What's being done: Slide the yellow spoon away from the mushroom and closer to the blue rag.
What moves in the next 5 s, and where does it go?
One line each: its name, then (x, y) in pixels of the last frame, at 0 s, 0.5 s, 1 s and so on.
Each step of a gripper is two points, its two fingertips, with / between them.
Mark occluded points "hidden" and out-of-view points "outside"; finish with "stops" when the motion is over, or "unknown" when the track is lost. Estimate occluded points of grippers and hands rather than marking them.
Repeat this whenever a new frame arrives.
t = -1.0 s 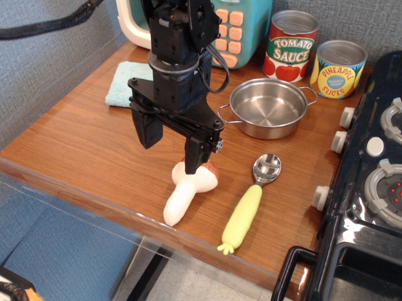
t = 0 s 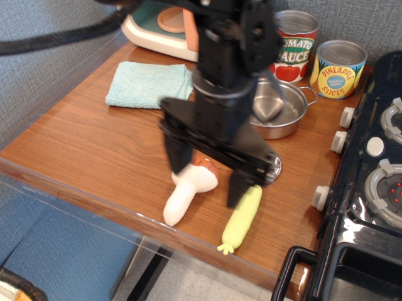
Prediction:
yellow-handled metal spoon: (249, 204) (250, 204) (251, 203) (252, 203) (254, 205) (221, 169) (160, 117) (102, 142) (107, 144) stops
black robot gripper: (178, 171)/(233, 205) (196, 214)/(249, 239) (213, 233)/(266, 250) (221, 235)/(265, 250) (231, 231)/(259, 242) (193, 193)/(222, 205) (127, 140)/(155, 154) (71, 161)/(92, 173) (79, 163)/(99, 174) (80, 162)/(106, 175) (79, 157)/(115, 172)

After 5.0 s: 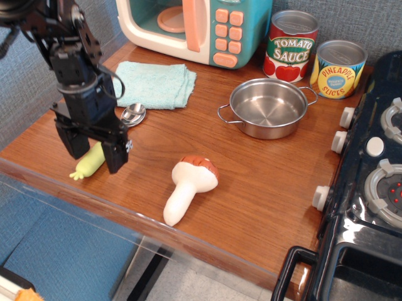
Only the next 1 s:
black robot gripper: (79, 157)/(115, 172) (71, 131)/(110, 146) (67, 124)/(107, 139)

